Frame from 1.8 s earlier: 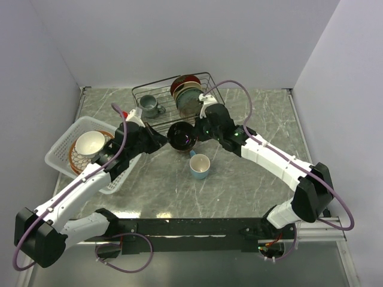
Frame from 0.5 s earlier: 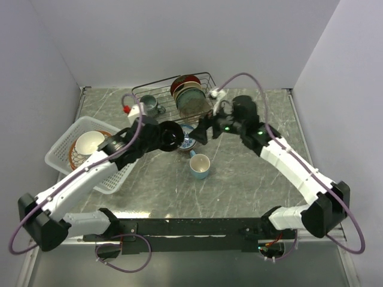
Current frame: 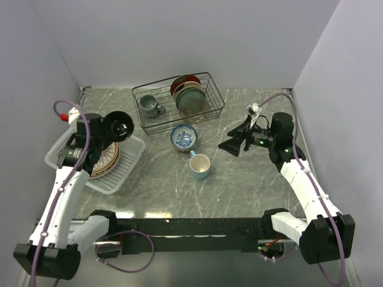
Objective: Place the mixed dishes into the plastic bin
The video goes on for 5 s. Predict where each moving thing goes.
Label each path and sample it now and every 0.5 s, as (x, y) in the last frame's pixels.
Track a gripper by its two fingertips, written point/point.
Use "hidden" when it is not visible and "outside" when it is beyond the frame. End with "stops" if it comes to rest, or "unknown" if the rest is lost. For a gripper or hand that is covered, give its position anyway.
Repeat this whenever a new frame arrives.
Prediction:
glossy black bowl: (118, 126) (96, 132) (94, 134) (91, 137) (92, 141) (93, 142) (93, 142) hidden hidden hidden hidden
robot's left gripper: (109, 135)/(110, 134) (90, 144)/(90, 143) (87, 146)/(87, 146) (85, 148)/(85, 147) (83, 152)/(86, 144) (78, 148)/(87, 128) (113, 147)/(123, 135) (129, 148)/(141, 143) stops
robot's right gripper: (218, 145)/(227, 133) (224, 143)/(232, 131) (224, 143)/(232, 131) (225, 143)/(233, 131) (225, 143)/(233, 131) (225, 144)/(234, 131) (218, 144)/(227, 132) (191, 138)/(202, 129) (192, 136)/(198, 131) (194, 135)/(195, 134) (195, 130)/(196, 129)

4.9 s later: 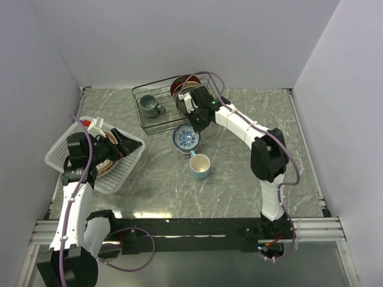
blue floral bowl: (186, 138) (187, 136) (190, 138) (195, 147) (201, 146) (204, 147) (199, 148) (172, 146) (136, 130) (112, 125) (96, 126)
red bowl with cream interior: (187, 142) (197, 134) stops
robot's left gripper: (129, 148)/(141, 143) (130, 149)/(142, 144) (145, 153)/(157, 151) (165, 148)/(181, 146) (180, 150)/(200, 147) (188, 147)/(201, 144) (192, 150)/(194, 149) (163, 149)/(166, 148) (125, 133)/(127, 132) (99, 132)/(101, 130) (90, 133)/(91, 131)
robot's right gripper: (195, 131)/(196, 130) (195, 130)/(196, 130) (198, 132)/(198, 132) (201, 139)/(201, 139) (207, 139)/(207, 139) (209, 138)/(210, 138) (209, 141)/(214, 135) (224, 148)/(236, 133) (234, 145)/(248, 133) (236, 144)/(250, 132) (237, 143)/(251, 131)

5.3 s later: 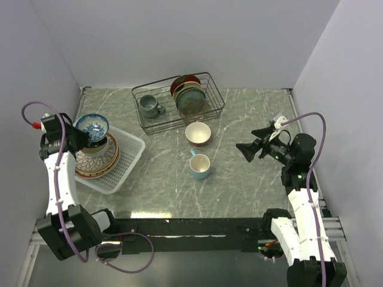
blue floral bowl: (92, 129) (90, 134) (88, 139) stops
robot's left gripper: (87, 138)/(88, 136) (85, 145)/(86, 141) (79, 149)/(88, 132) (69, 140)/(79, 119) (91, 136)/(101, 120) (135, 144)/(147, 138) (140, 151)/(154, 148) stops
robot's right gripper: (237, 143)/(251, 131) (237, 143)/(252, 131) (237, 143)/(252, 131) (237, 143)/(252, 131) (237, 144)/(251, 132) (233, 146)/(246, 136) (214, 147)/(225, 136) (204, 146)/(217, 135) (200, 140)/(214, 131) (196, 140)/(211, 134) (200, 134)/(213, 131)

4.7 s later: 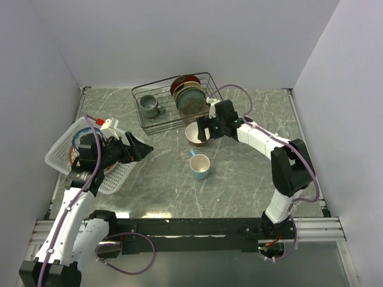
red bowl with cream interior: (198, 133) (198, 133) (195, 132) (193, 132) (197, 140) (200, 146) (198, 150) (188, 153) (169, 149) (146, 139) (132, 134)
robot's left gripper: (138, 149)/(152, 148) (138, 149)/(152, 147) (138, 149)/(152, 147) (144, 149)/(157, 148) (174, 151)/(191, 148) (184, 149)/(188, 148) (187, 149)/(187, 149) (174, 155)/(174, 155) (156, 150)/(156, 149) (134, 141)/(134, 141) (121, 137)/(122, 137)
robot's right gripper: (199, 138)/(215, 133) (204, 135)/(210, 134) (206, 135)/(206, 135) (203, 128)/(203, 128) (203, 133)/(203, 133) (207, 137)/(207, 137) (208, 137)/(209, 136) (220, 141)/(230, 128) (238, 142)/(252, 130) (244, 140)/(260, 128) (245, 140)/(261, 128)

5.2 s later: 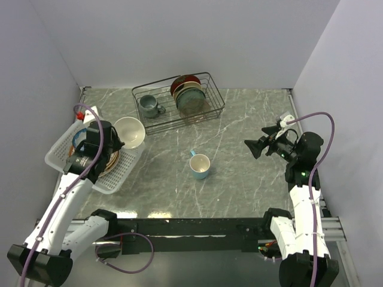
red bowl with cream interior: (129, 133) (104, 126) (94, 125) (90, 129) (90, 132) (89, 135) stops
robot's left gripper: (117, 138)/(117, 137) (94, 134)/(94, 133) (85, 137)/(85, 136) (82, 139)/(82, 138) (83, 144)/(83, 143) (78, 146)/(82, 137) (72, 146)/(80, 129) (87, 138)/(99, 121) (128, 143)/(141, 137) (169, 161)/(185, 161) (186, 162)/(206, 163)

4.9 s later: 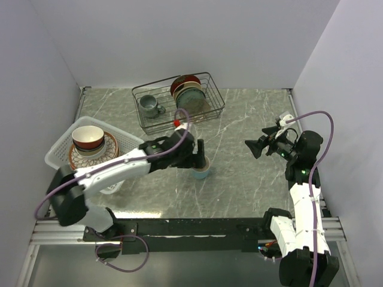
light blue mug: (200, 166) (200, 166) (196, 165) (185, 154) (165, 143) (148, 135) (139, 133) (130, 132) (128, 138) (127, 145) (126, 151)
robot's left gripper: (185, 163)/(205, 163) (186, 163)/(195, 164) (186, 163)/(186, 163) (179, 153)/(179, 153) (162, 144)/(162, 144) (137, 136)/(137, 136) (129, 134)/(129, 134) (120, 134)/(120, 134) (111, 138)/(111, 138) (114, 147)/(114, 147) (117, 152)/(117, 152)

